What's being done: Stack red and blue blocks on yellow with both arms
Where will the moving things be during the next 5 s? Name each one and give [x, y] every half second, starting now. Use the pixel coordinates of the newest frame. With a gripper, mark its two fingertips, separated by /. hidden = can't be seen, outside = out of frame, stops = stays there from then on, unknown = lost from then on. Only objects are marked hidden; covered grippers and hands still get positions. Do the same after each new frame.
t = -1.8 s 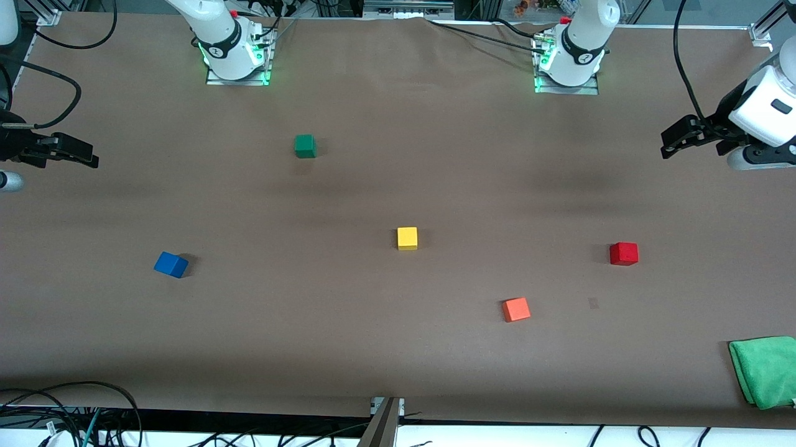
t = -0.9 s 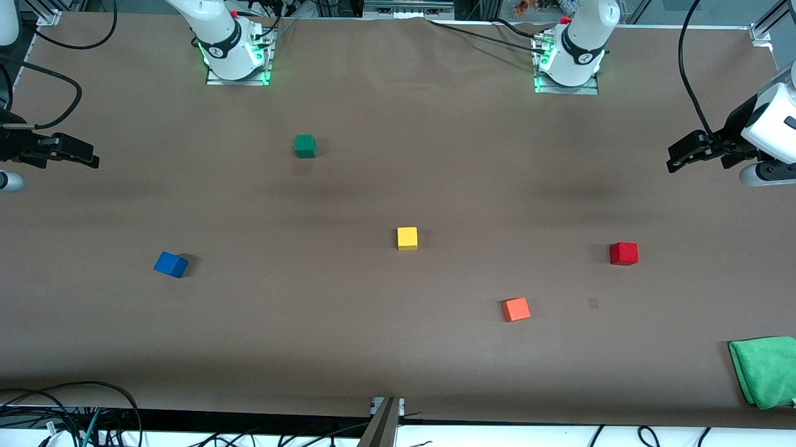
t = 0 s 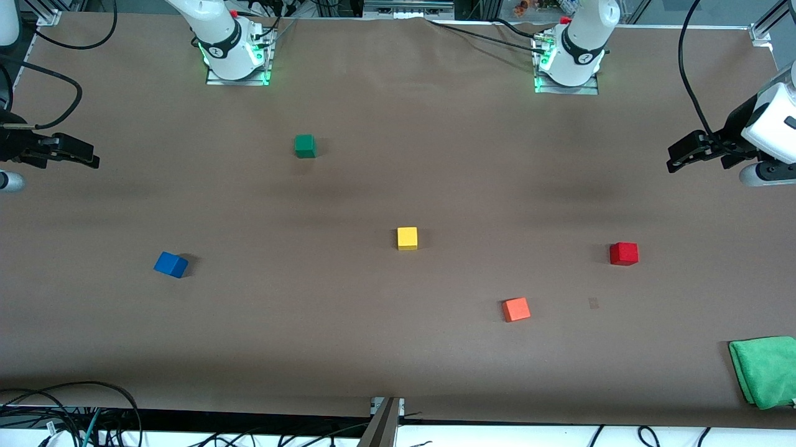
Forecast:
robot's left gripper: [670, 167]/[720, 164] [671, 168]/[721, 164] [670, 170]/[721, 167] [673, 172]/[723, 168] [673, 172]/[723, 168] [670, 177]/[719, 172] [663, 200]/[707, 194] [644, 206]/[683, 200] [614, 217]/[649, 213] [603, 235]/[635, 236] [609, 246]/[641, 247]

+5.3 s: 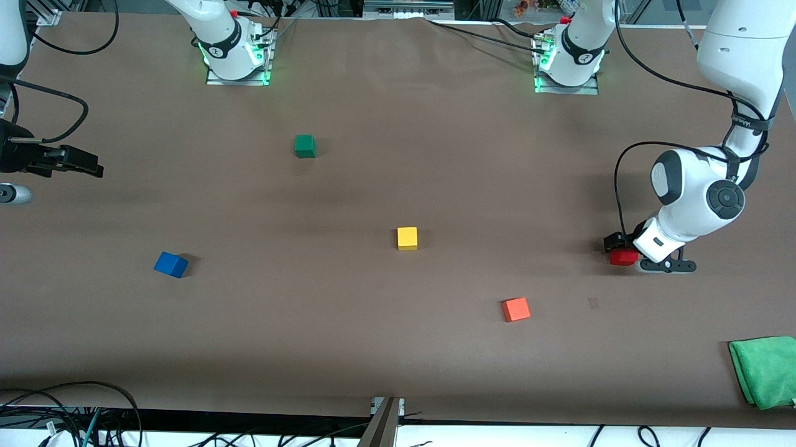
red block: [623, 253] [620, 257] [589, 262] [553, 263] hidden hidden hidden hidden hidden hidden hidden
robot's left gripper: [607, 250]/[639, 251] [611, 254]/[630, 255] [589, 265]/[610, 268] [499, 254]/[519, 258] [420, 235]/[440, 237] [400, 227]/[420, 229] [397, 225]/[417, 227] [399, 226]/[418, 227] [399, 226]/[418, 227] [394, 227]/[413, 228] [399, 232]/[418, 232]
robot's right gripper: [52, 172]/[99, 173] [60, 178]/[106, 178] [69, 187]/[113, 187] [84, 212]/[126, 215] [109, 236]/[146, 243] [129, 253]/[164, 259] [138, 257]/[172, 265] [142, 261]/[174, 269] [147, 260]/[179, 268] stops

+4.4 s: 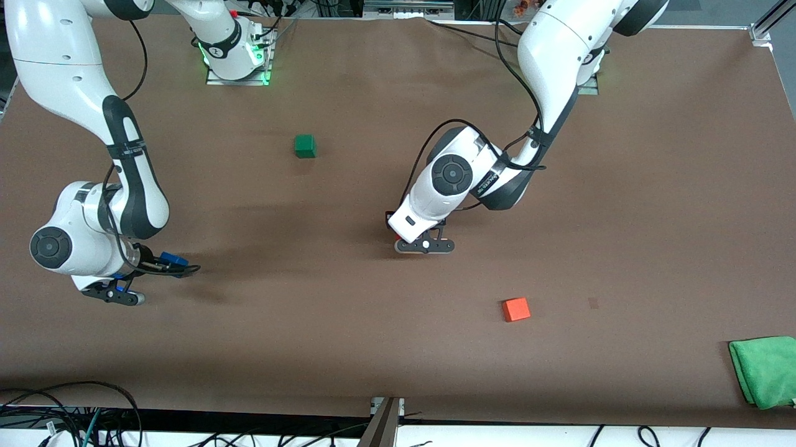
blue block: [172, 264] [171, 264] [171, 264] [170, 265] [166, 268] [181, 264] [242, 256] [311, 243] hidden hidden hidden
robot's left gripper: [395, 228]/[415, 228] [397, 231]/[417, 231] [399, 233]/[418, 232] [393, 230]/[419, 230] [391, 234]/[425, 234] [463, 256]/[499, 250] [537, 220]/[578, 215] [612, 170]/[656, 163] [658, 173]/[703, 171] [666, 174]/[711, 172] [665, 174]/[710, 172]
robot's right gripper: [148, 261]/[180, 269] [151, 262]/[178, 269] [156, 263]/[175, 268] [155, 264]/[174, 269] [149, 267]/[167, 272] [160, 264]/[181, 267] [232, 257]/[255, 256] [312, 237]/[335, 237] [368, 224]/[391, 224] [392, 221]/[414, 220] [397, 223]/[418, 223]

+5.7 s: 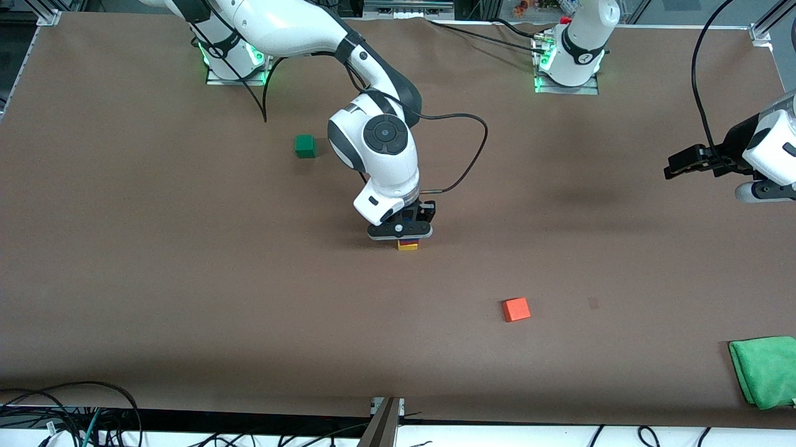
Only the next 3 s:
robot's right gripper: [396, 228]/[417, 227] [389, 227]/[425, 225] [372, 225]/[411, 223] [227, 239]/[273, 236] [103, 220]/[151, 222] [68, 165]/[118, 169] [67, 143]/[117, 145]

